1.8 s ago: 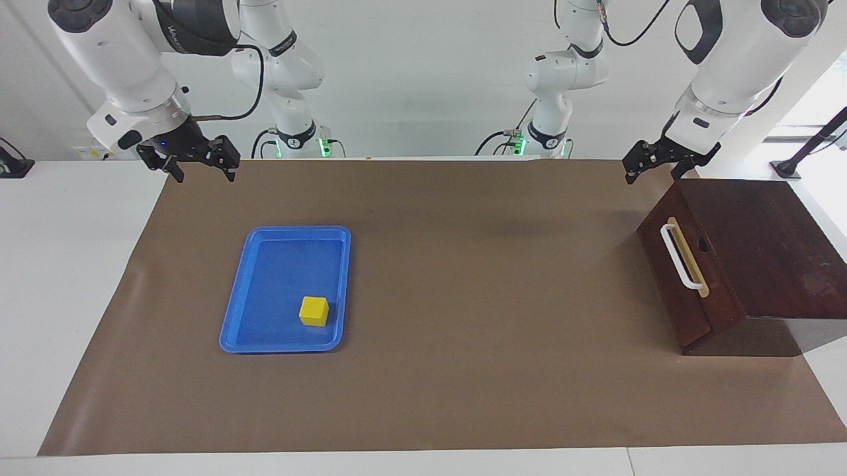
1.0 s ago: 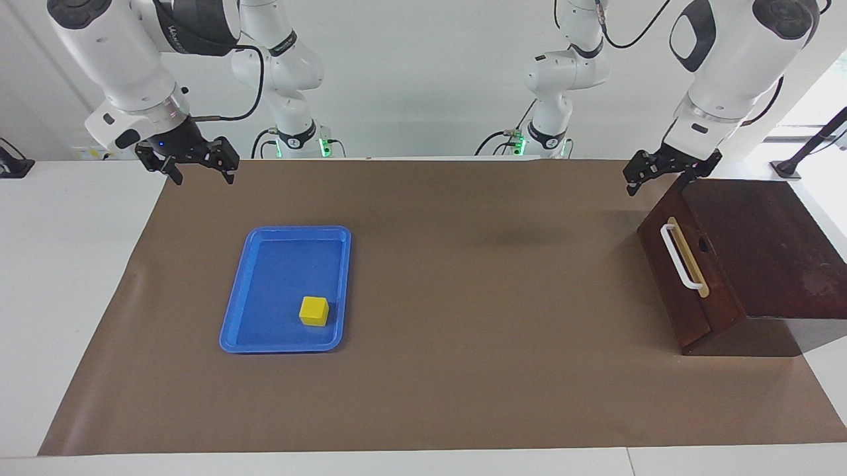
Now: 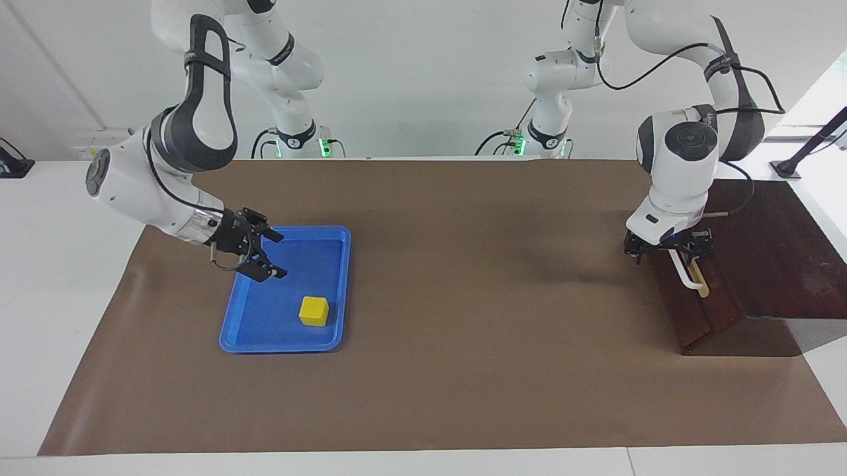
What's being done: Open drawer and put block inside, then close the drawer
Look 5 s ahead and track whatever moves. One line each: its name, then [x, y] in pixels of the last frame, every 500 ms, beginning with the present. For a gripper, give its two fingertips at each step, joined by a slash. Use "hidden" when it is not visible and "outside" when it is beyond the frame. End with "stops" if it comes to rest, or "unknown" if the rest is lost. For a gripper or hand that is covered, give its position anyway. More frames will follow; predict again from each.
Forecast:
yellow block: [314, 311] [314, 311] [314, 311] [314, 311] [314, 311] [314, 310] [315, 309] [324, 304] [374, 287] [432, 266] [445, 260]
wooden drawer with white handle: [725, 260] [725, 260] [716, 260] [673, 260] stops
robot's left gripper: [641, 262]/[687, 262] [647, 266]/[692, 266] [632, 271]/[675, 271] [568, 271]/[609, 270] [569, 268]/[611, 267] [557, 253]/[600, 245] [532, 256]/[558, 233] [522, 259]/[534, 229] [528, 261]/[528, 229] [521, 275]/[514, 240] [460, 281]/[447, 247]
robot's right gripper: [281, 242]/[285, 275] [297, 268]/[295, 305] [298, 280]/[294, 316] [300, 287]/[296, 322] [308, 289]/[304, 324] [309, 290]/[305, 325] [311, 298]/[309, 319] [312, 298]/[310, 318] [377, 271]/[379, 293] [427, 256]/[429, 278] [440, 250]/[443, 271]

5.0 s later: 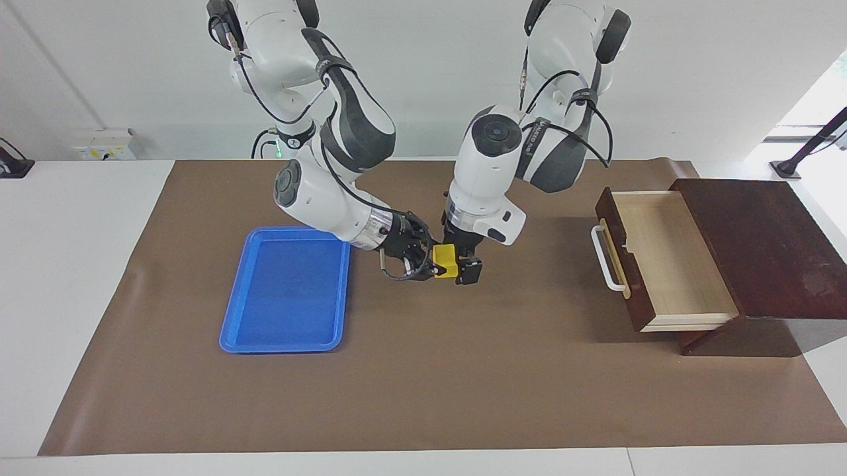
yellow block: [445, 260] [447, 260] [445, 260] [448, 258] [509, 253] [609, 249] [669, 243] [652, 241] [644, 245] [644, 246] hidden
wooden drawer with white handle: [670, 260] [670, 260] [670, 260] [670, 260] [670, 260] [670, 260] [670, 260] [670, 260] [670, 260] [670, 260] [690, 260]
robot's left gripper: [461, 282]/[448, 247] [464, 283]/[450, 249] [460, 278]/[452, 258] [460, 276]/[454, 256] [520, 272]/[513, 250] [669, 255]/[659, 232] [684, 260]/[672, 240] [661, 253]/[650, 234] [667, 245]/[645, 211] [600, 263]/[584, 230] [642, 269]/[624, 236]
robot's right gripper: [439, 250]/[443, 271] [442, 250]/[445, 271] [440, 251]/[444, 272] [441, 249]/[443, 273] [436, 242]/[439, 280] [380, 246]/[383, 283] [282, 222]/[310, 242] [198, 190]/[245, 193] [179, 167]/[230, 165] [184, 175]/[233, 174] [183, 178]/[231, 178]

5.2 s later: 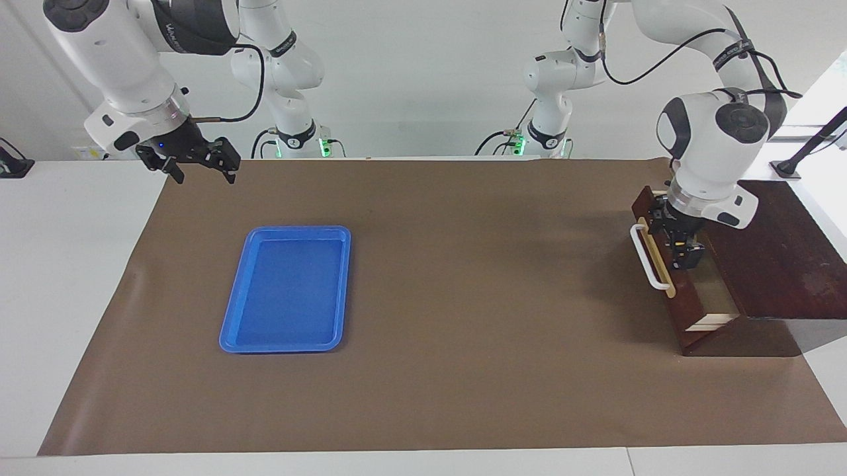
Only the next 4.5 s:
wooden drawer with white handle: [701, 260] [722, 260] stops
robot's left gripper: [670, 267]/[651, 235] [701, 263]/[683, 230] [706, 262]/[688, 229] [690, 251]/[686, 218] [635, 206]/[668, 192] [628, 194]/[669, 190] [619, 193]/[661, 192] [626, 189]/[668, 188] stops

